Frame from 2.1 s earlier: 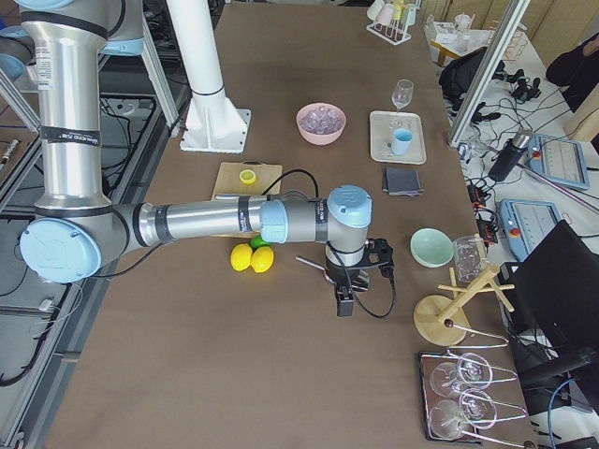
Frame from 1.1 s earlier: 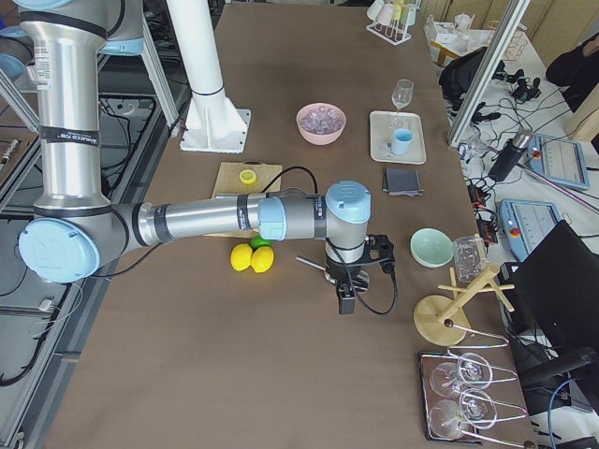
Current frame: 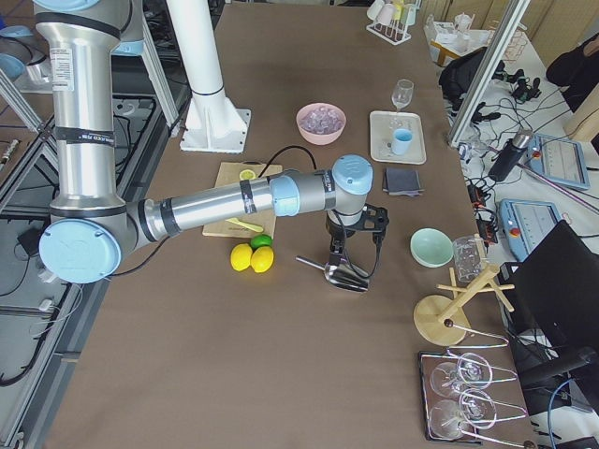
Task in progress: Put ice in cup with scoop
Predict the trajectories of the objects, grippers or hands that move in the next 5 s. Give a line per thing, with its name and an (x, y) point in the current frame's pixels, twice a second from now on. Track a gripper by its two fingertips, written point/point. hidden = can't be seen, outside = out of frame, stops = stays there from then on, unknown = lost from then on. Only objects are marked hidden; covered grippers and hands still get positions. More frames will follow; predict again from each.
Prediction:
metal scoop: (342, 274) (342, 274) (342, 274) (342, 274) (342, 274) (342, 274) (342, 272) (344, 262) (347, 247) (351, 222) (355, 197)
robot's left gripper: (332, 1)/(332, 7) (333, 1)/(333, 7) (333, 3)/(333, 9) (335, 2)/(334, 9) (337, 5)/(335, 11) (341, 18)/(335, 24) (344, 38)/(334, 42) (331, 66)/(316, 66) (326, 79)/(309, 77) (330, 84)/(312, 82) (331, 96)/(311, 95)
robot's right gripper: (339, 239)/(336, 268) (335, 233)/(323, 258) (329, 248)/(316, 272) (319, 247)/(309, 270) (313, 251)/(304, 273) (312, 254)/(304, 276) (310, 262)/(306, 274) (310, 261)/(309, 266) (312, 245)/(311, 250) (318, 225)/(318, 230) (327, 205)/(329, 210)

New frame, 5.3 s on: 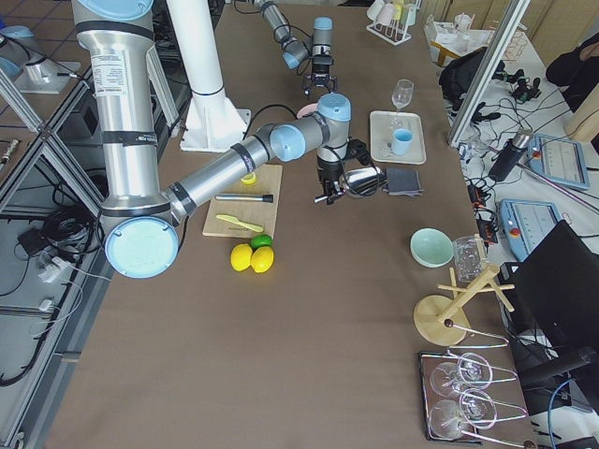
metal scoop: (358, 184) (343, 166) (328, 148) (317, 136) (314, 133) (316, 125) (320, 122) (323, 119) (326, 116) (323, 118) (320, 120)
robot's left gripper: (330, 101)/(311, 100) (334, 109)/(315, 109) (332, 113)/(313, 113) (331, 116)/(311, 116) stops
robot's right gripper: (328, 199)/(330, 204) (320, 185)/(324, 187) (308, 165)/(313, 166) (303, 161)/(308, 162) (304, 159)/(310, 160) (312, 152)/(318, 153) (317, 140)/(323, 140) (327, 137)/(332, 138) (328, 132)/(334, 132) (322, 131)/(327, 132) (316, 133)/(322, 134)

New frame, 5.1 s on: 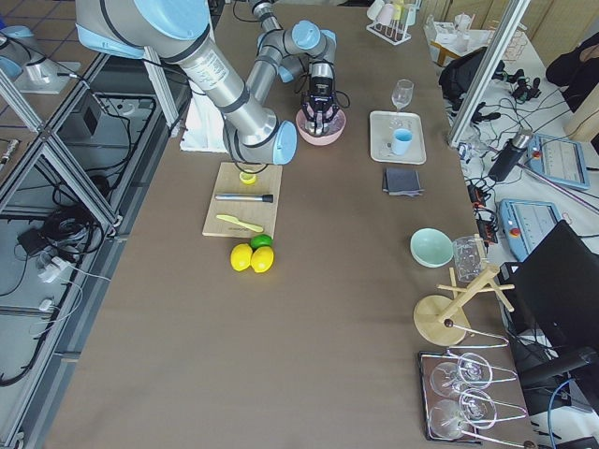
metal scoop: (319, 121) (322, 120) (323, 121) (325, 124) (326, 125) (327, 123) (328, 116) (331, 109) (344, 121) (354, 129) (369, 131)
robot's left gripper: (330, 118)/(311, 118) (330, 118)/(311, 118) (330, 118)/(311, 119) (330, 118)/(311, 119) (333, 119)/(313, 120) (340, 116)/(321, 118) (342, 116)/(323, 117) (339, 115)/(320, 116) (334, 116)/(315, 115) (332, 109)/(313, 108) (336, 94)/(319, 94)
robot's right gripper: (316, 134)/(321, 134) (319, 135)/(324, 136) (321, 139)/(327, 139) (320, 146)/(325, 146) (320, 148)/(325, 148) (321, 146)/(325, 146) (320, 141)/(325, 141) (319, 134)/(324, 135) (325, 139)/(329, 140) (330, 150)/(334, 153) (339, 148)/(343, 151)

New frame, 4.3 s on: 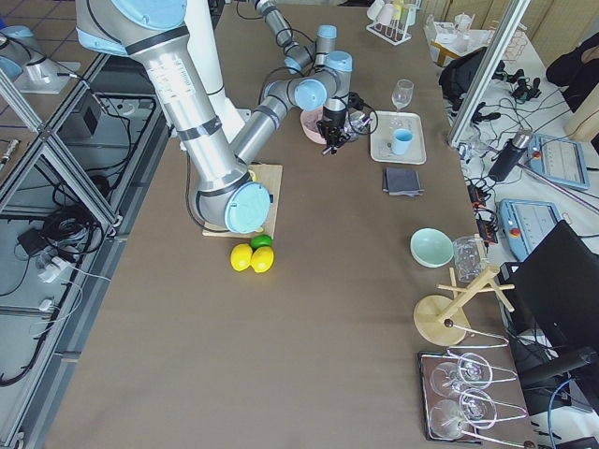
metal scoop: (352, 128) (362, 130) (383, 133) (389, 132) (394, 131) (398, 130) (400, 128) (401, 126) (392, 153) (381, 182) (370, 211)
robot's left gripper: (331, 113)/(313, 112) (335, 99)/(316, 98) (337, 85)/(321, 88) (344, 67)/(330, 75) (352, 58)/(337, 67) (352, 53)/(337, 62) (350, 36)/(337, 45) (346, 14)/(337, 24) outside/(336, 5) outside outside/(332, 0)
robot's right gripper: (328, 149)/(332, 152) (334, 150)/(338, 153) (355, 146)/(359, 149) (369, 143)/(373, 146) (375, 143)/(380, 145) (378, 140)/(383, 143) (381, 137)/(386, 139) (383, 137)/(388, 139) (381, 152)/(386, 155) (349, 184)/(353, 188) (335, 214)/(336, 218)

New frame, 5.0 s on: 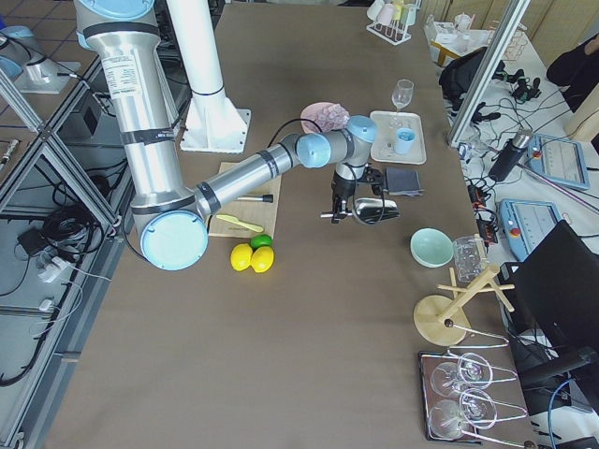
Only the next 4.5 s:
metal scoop: (370, 211) (362, 216) (354, 221) (346, 227) (342, 233) (343, 233) (343, 233) hidden hidden (343, 233)
robot's right gripper: (335, 214)/(336, 218) (325, 224)/(325, 229) (318, 226)/(318, 230) (313, 229)/(313, 234) (312, 228)/(311, 237) (325, 215)/(322, 236) (353, 211)/(347, 235) (340, 258)/(339, 290) (322, 288)/(320, 322) (321, 290)/(319, 325)

